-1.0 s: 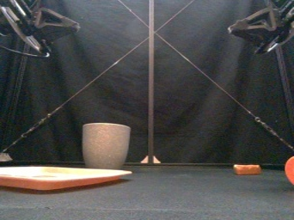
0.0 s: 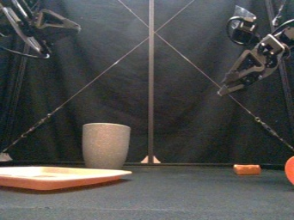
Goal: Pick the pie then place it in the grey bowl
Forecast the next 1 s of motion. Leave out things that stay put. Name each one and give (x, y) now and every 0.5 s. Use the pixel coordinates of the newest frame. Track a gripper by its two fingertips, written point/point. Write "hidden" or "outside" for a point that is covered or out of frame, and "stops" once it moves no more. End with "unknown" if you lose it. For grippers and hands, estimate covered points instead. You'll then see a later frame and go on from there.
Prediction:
right black gripper: (219, 93)/(221, 95) (235, 116)/(249, 115) (236, 143)/(266, 146)

